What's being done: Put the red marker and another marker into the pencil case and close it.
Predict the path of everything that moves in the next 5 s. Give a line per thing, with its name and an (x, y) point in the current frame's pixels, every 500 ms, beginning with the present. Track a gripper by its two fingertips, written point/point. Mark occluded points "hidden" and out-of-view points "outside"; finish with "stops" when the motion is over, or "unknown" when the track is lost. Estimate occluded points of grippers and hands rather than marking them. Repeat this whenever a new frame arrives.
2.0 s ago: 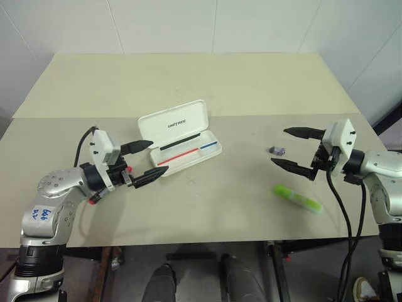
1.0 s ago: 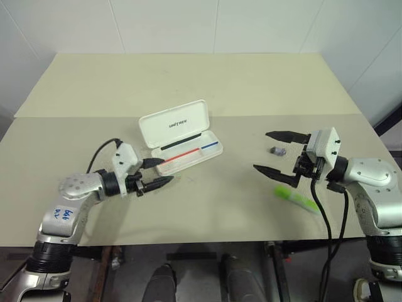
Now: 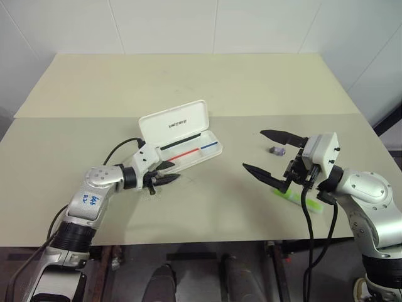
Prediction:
white pencil case: (180, 138) (180, 137) (187, 158) (195, 165) stops
red-capped black marker: hidden hidden (113, 184) (113, 184) (113, 184) (113, 184) (113, 184) (113, 184) (113, 183) (129, 183) (172, 182)
left gripper: (175, 164)/(180, 175) (175, 167)/(178, 172) (171, 187)/(172, 192) (176, 193)/(178, 197) (175, 183)/(176, 196) (135, 166)/(149, 189) (102, 173)/(122, 192) (106, 177)/(125, 192) (111, 180)/(120, 186) (127, 181)/(133, 187) (168, 179)/(171, 188)
right gripper: (260, 131)/(242, 164) (259, 131)/(242, 165) (260, 132)/(245, 165) (260, 132)/(246, 165) (256, 131)/(242, 163) (247, 131)/(235, 163) (245, 131)/(234, 163) (247, 133)/(235, 165) (243, 146)/(238, 182) (241, 158)/(240, 196) (252, 160)/(248, 194)

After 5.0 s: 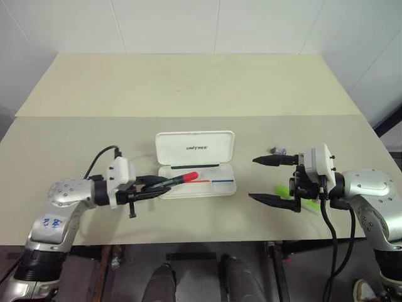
red-capped black marker: (172, 182) (184, 172) (189, 170) (189, 171) (187, 171) (187, 171) (187, 171) (187, 171) (187, 171) (187, 171) (184, 174)
green highlighter: (298, 199) (298, 199) (298, 199) (298, 199) (298, 199) (298, 199) (294, 193) (273, 179) (210, 171) (187, 183) (183, 186)
left gripper: (168, 179)/(171, 188) (180, 168)/(184, 177) (187, 161)/(191, 176) (191, 154)/(194, 179) (184, 153)/(187, 187) (175, 156)/(177, 192) (172, 155)/(174, 190) (165, 157)/(166, 192) (148, 163)/(151, 197) (142, 162)/(146, 195) (141, 163)/(146, 196)
right gripper: (252, 160)/(248, 194) (260, 162)/(253, 195) (268, 161)/(259, 192) (282, 163)/(270, 189) (297, 176)/(285, 198) (318, 193)/(308, 215) (315, 196)/(307, 208) (293, 182)/(287, 193) (230, 168)/(227, 181) (203, 178)/(203, 190) (200, 179)/(200, 191)

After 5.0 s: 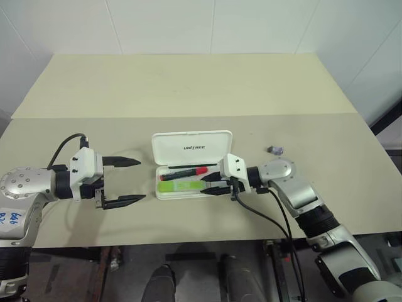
small purple eraser: (277, 151) (277, 151) (277, 151) hidden (273, 150) (273, 150) (270, 150) (249, 164) (219, 189) (218, 187) (220, 190)
left gripper: (141, 163)/(146, 196) (141, 161)/(146, 194) (143, 159)/(148, 191) (146, 158)/(151, 190) (150, 155)/(157, 187) (156, 148)/(162, 181) (159, 144)/(165, 177) (162, 144)/(167, 177) stops
right gripper: (200, 179)/(200, 191) (200, 178)/(201, 190) (197, 169)/(199, 197) (214, 149)/(213, 179) (294, 137)/(281, 158) (279, 140)/(267, 158) (272, 148)/(266, 155) (252, 162)/(247, 169) (222, 184)/(219, 193) (222, 183)/(220, 192) (218, 170)/(218, 198)

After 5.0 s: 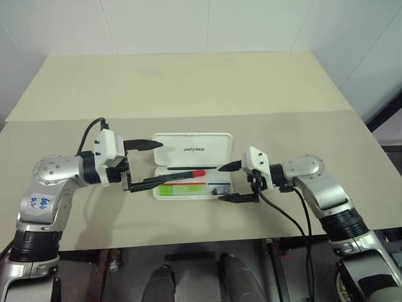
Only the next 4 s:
white pencil case: (193, 166) (198, 166) (198, 166) (198, 166) (201, 171) (202, 179) (202, 183) stops
small purple eraser: (220, 190) (224, 191) (224, 191) (224, 191) (227, 192) (228, 193) hidden hidden hidden
left gripper: (163, 145)/(170, 178) (155, 155)/(160, 176) (153, 144)/(154, 147) (139, 125)/(141, 128) (159, 137)/(160, 140) (173, 154)/(174, 156) (185, 183)/(185, 186) (178, 171)/(179, 177) (167, 154)/(169, 164)
right gripper: (218, 170)/(218, 198) (263, 147)/(254, 177) (266, 145)/(256, 175) (261, 144)/(250, 174) (258, 143)/(246, 173) (256, 143)/(243, 173) stops

